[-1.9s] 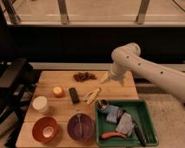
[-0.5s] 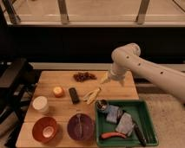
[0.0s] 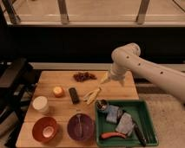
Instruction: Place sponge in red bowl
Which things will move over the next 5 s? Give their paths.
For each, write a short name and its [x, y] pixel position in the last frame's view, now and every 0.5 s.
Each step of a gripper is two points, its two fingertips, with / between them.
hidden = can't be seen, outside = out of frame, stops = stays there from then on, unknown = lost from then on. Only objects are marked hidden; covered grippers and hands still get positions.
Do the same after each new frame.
robot's right gripper: [104, 83]/[123, 85] [104, 84]/[124, 86] [104, 90]/[124, 91] [105, 96]/[126, 97] [107, 106]/[128, 109] [106, 105]/[127, 109] [102, 110]/[122, 113] [100, 113]/[120, 117] [98, 114]/[117, 119] [100, 114]/[119, 119] [103, 114]/[121, 119]

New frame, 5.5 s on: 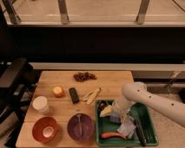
blue sponge: [116, 114] [116, 114] [118, 114] [119, 114] stops
blue cup with metal rim: [105, 107] [105, 108] [106, 111] [108, 115] [108, 116] stops
robot's right gripper: [103, 115]/[122, 121] [105, 117]/[123, 121] [106, 117]/[125, 121] [104, 120]/[124, 121] [105, 121]/[124, 121] [107, 115]/[127, 117] [105, 111]/[124, 113] [104, 107]/[123, 108] [104, 106]/[123, 107] [106, 105]/[124, 107] [107, 105]/[126, 107]

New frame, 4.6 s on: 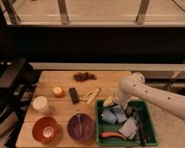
blue sponge: [119, 114] [119, 114] [120, 115] [119, 114] [118, 113] [117, 112] [114, 106] [102, 100] [93, 100] [87, 100] [81, 100]
blue cup with metal rim: [109, 117] [109, 117] [109, 117] [108, 118] [107, 119] [106, 120] [112, 121] [119, 123] stops
robot's right gripper: [106, 105]/[125, 107] [107, 105]/[126, 107] [107, 108]/[124, 110] [112, 109]/[119, 111] [115, 109]/[116, 109] [116, 105]/[117, 105] [116, 98]/[117, 98] [102, 93]/[103, 93] [93, 93]/[94, 93] [93, 93]/[94, 93] [79, 92]/[80, 92]

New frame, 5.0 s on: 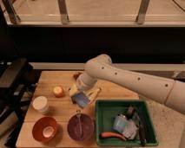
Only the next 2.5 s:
blue sponge: [81, 100] [62, 104] [51, 109] [50, 111] [45, 117] [41, 122]
robot's right gripper: [79, 92]/[80, 92] [58, 96]/[59, 96] [48, 102]/[49, 101] [47, 103]/[48, 102] [40, 109]/[42, 109] [32, 117]/[43, 112]

